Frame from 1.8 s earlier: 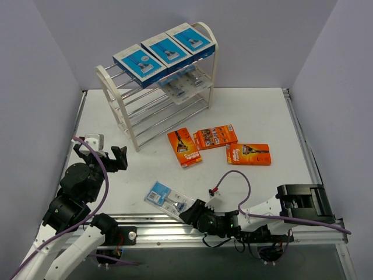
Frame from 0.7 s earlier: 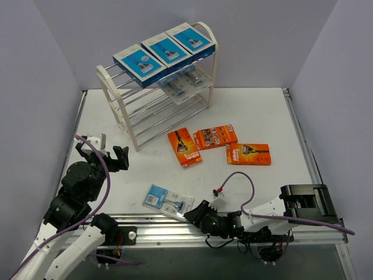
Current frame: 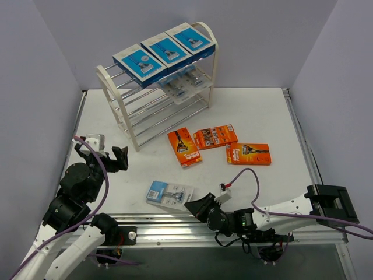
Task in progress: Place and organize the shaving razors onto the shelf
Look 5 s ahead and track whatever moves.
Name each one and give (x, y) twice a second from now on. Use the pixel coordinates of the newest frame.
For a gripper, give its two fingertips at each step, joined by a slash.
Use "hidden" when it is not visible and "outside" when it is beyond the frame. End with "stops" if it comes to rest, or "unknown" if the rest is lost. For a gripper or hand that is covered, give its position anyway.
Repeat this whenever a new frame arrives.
clear and blue razor blister pack: (170, 195) (169, 191) (168, 186) (166, 189) (164, 193) (162, 195) (159, 194) stops
robot's right gripper: (185, 205)/(186, 205) (188, 193)/(188, 193) (182, 190)/(183, 190) (184, 194)/(184, 195) (182, 200)/(182, 200) (181, 203)/(184, 205) (178, 203)/(180, 205) (178, 206)/(178, 206) (171, 192)/(177, 193) (162, 192)/(172, 187) (160, 198)/(169, 191)

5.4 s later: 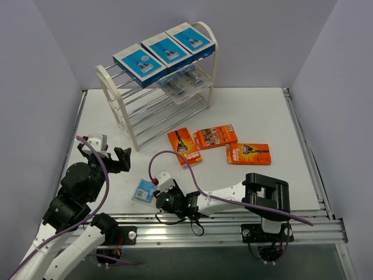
clear and blue razor blister pack: (157, 195) (158, 200) (159, 204) (159, 204) (159, 204) (159, 204) (156, 204) (153, 204) stops
robot's right gripper: (163, 199)/(169, 195) (162, 209)/(170, 204) (161, 206)/(177, 199) (173, 218)/(185, 218) (170, 218)/(180, 220) (168, 216)/(177, 219) (166, 216)/(172, 219) (166, 216)/(170, 219) (166, 217)/(169, 219) (170, 218)/(171, 219) (170, 218)/(171, 219)

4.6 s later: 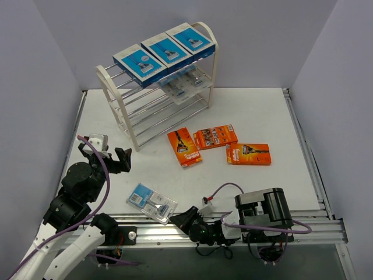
clear and blue razor blister pack: (152, 204) (152, 204) (152, 203) (148, 202) (146, 201) (145, 202) (148, 199) (155, 195) (162, 192) (173, 192) (188, 199)
robot's left gripper: (109, 146)/(131, 148) (110, 145)/(132, 148) (112, 146)/(135, 149) (114, 147)/(136, 150) (114, 147)/(136, 150) (115, 147)/(137, 150) (112, 147)/(135, 150) (110, 147)/(132, 149) (119, 148)/(140, 152) (135, 146)/(154, 149) (148, 173)/(164, 171)
robot's right gripper: (171, 219)/(171, 219) (169, 218)/(171, 219) (164, 216)/(168, 219) (159, 216)/(163, 218) (157, 215)/(159, 217) (162, 216)/(163, 216) (166, 206)/(166, 206) (174, 197)/(174, 197) (179, 189)/(179, 189) (183, 186)/(183, 186) (182, 186)/(182, 186)

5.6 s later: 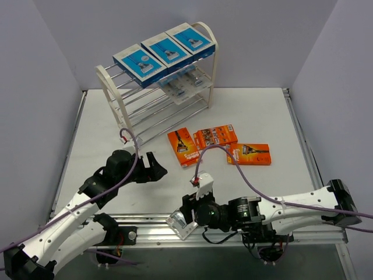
clear and blue razor blister pack: (190, 218) (192, 214) (192, 214) (192, 214) (196, 211) (200, 209) (194, 206) (186, 187) (186, 164) (186, 141) (175, 118)
robot's left gripper: (151, 172)/(167, 171) (130, 151)/(150, 150) (125, 152)/(146, 152) (125, 153)/(146, 153) (126, 154)/(147, 154) (127, 154)/(147, 155) (124, 152)/(145, 153) (108, 145)/(131, 146) (101, 150)/(124, 150) stops
robot's right gripper: (181, 208)/(192, 201) (168, 230)/(181, 218) (171, 235)/(182, 223) (177, 231)/(187, 220) (180, 226)/(189, 217) (189, 221)/(190, 220) (186, 216)/(187, 215) (180, 197)/(180, 197) (185, 170)/(185, 170) (198, 147)/(198, 147) (184, 124)/(184, 124)

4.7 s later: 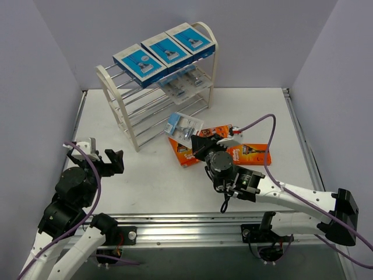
clear and blue razor blister pack: (184, 129) (167, 107) (159, 104) (154, 100) (152, 97) (147, 100) (144, 102) (143, 102) (142, 103) (143, 101) (145, 97)
robot's left gripper: (99, 151)/(122, 150) (100, 151)/(123, 150) (102, 151)/(125, 151) (105, 151)/(128, 152) (105, 151)/(128, 153) (105, 151)/(128, 153) (106, 152)/(129, 154) (107, 152)/(130, 154) stops
robot's right gripper: (193, 135)/(193, 135) (176, 113)/(176, 113) (167, 109)/(167, 109) (163, 106)/(163, 106) (160, 104)/(160, 104) (151, 110)/(151, 110) (153, 112)/(153, 112) (153, 113)/(153, 113) (150, 112)/(150, 112) (151, 110)/(151, 110) (154, 107)/(154, 107)

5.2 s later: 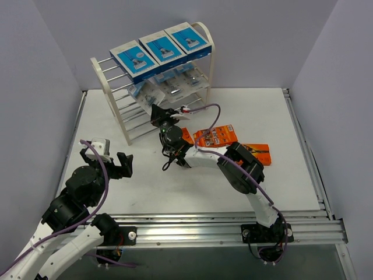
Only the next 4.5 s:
robot's left gripper: (110, 152)/(133, 155) (111, 152)/(134, 155) (112, 152)/(135, 155) (112, 152)/(135, 155) (112, 152)/(134, 155) (110, 152)/(133, 155) (102, 151)/(126, 151) (92, 123)/(117, 118) (82, 89)/(106, 81) (87, 82)/(107, 74)
robot's right gripper: (153, 103)/(153, 103) (151, 99)/(151, 99) (149, 95)/(149, 95) (147, 104)/(150, 106) (146, 90)/(151, 93) (152, 103)/(156, 105) (162, 95)/(167, 96) (161, 113)/(164, 113) (166, 127)/(169, 127) (167, 130)/(170, 130)

